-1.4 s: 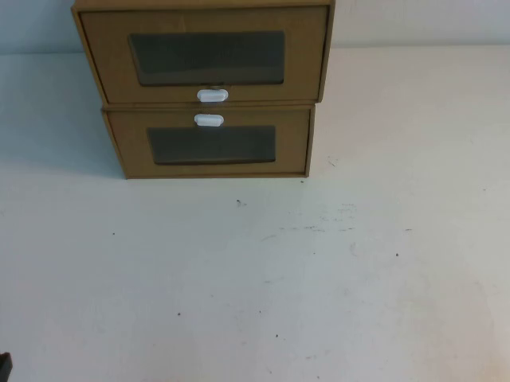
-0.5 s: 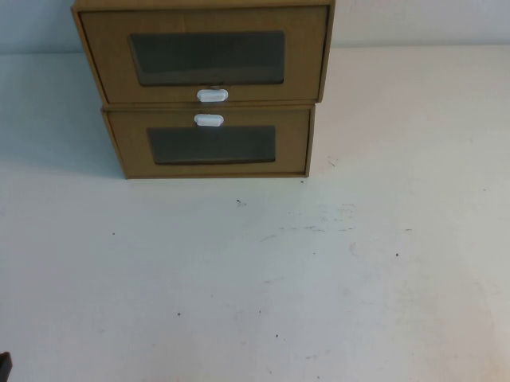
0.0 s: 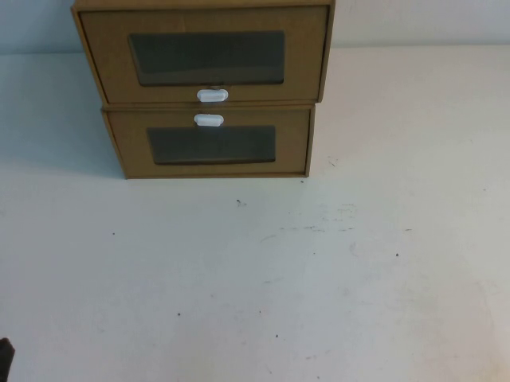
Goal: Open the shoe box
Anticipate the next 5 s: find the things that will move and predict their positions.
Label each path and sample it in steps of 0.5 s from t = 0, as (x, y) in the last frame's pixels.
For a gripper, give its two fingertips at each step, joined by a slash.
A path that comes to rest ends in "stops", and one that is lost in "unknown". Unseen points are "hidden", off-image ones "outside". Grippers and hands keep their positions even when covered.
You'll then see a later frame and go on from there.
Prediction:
left gripper: (3, 339)/(12, 346) (26, 251)/(33, 261) (50, 164)/(54, 177) (64, 111)/(67, 126) outside outside outside outside outside outside outside

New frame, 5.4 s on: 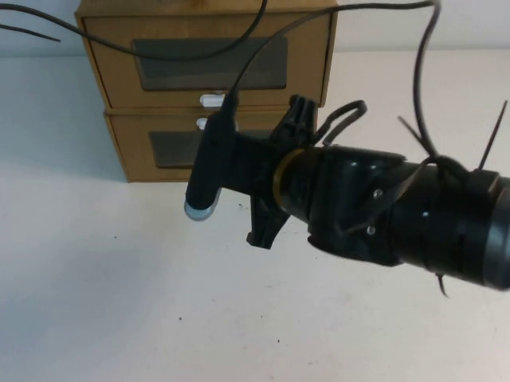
brown cardboard shoe box with sliding drawer: (208, 53) (209, 54) (211, 55) (213, 55) (213, 55) (212, 55) (212, 55) (211, 55) (216, 58) (220, 62) (217, 67)
brown cardboard shoe box with sliding drawer: (213, 138) (214, 142) (214, 142) (214, 142) (214, 142) (214, 142) (214, 142) (214, 142) (218, 148) (221, 153) (221, 160)
left gripper: outside (196, 1)/(202, 2) (203, 1)/(208, 2) (210, 1)/(215, 2) (210, 1)/(215, 2) (209, 1)/(214, 1) (208, 0)/(214, 1) (207, 0)/(213, 1) outside outside outside
right gripper: (255, 139)/(241, 185) (230, 116)/(224, 159) (224, 105)/(220, 146) (226, 103)/(221, 141) (213, 102)/(210, 134) (215, 101)/(212, 128) (218, 99)/(215, 123) (221, 98)/(218, 118) (223, 103)/(221, 119) (226, 109)/(224, 121) (228, 119)/(226, 130)

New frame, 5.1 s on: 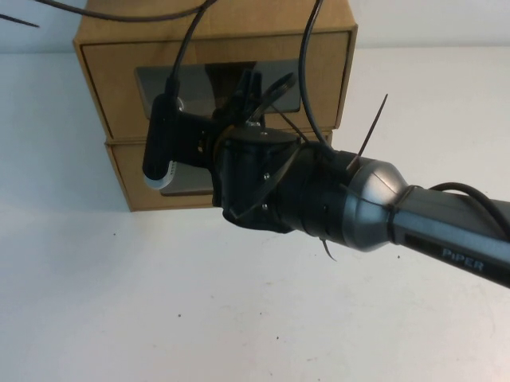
brown cardboard shoe box with sliding drawer: (217, 68) (219, 69) (221, 73) (222, 78) (223, 88) (225, 110) (226, 129) (225, 138) stops
left gripper: outside (211, 11)/(207, 21) (213, 12)/(209, 21) (216, 12)/(212, 23) (218, 12)/(214, 23) (219, 11)/(215, 22) (219, 11)/(215, 22) (217, 7)/(213, 17) (214, 2)/(210, 10) outside outside
right gripper: (228, 121)/(226, 132) (228, 121)/(227, 132) (229, 128)/(227, 139) (229, 139)/(228, 150) (231, 163)/(229, 174) (234, 211)/(233, 223) (237, 251)/(235, 264) (251, 262)/(243, 292) (323, 201)/(314, 247) (454, 77)/(467, 97) outside

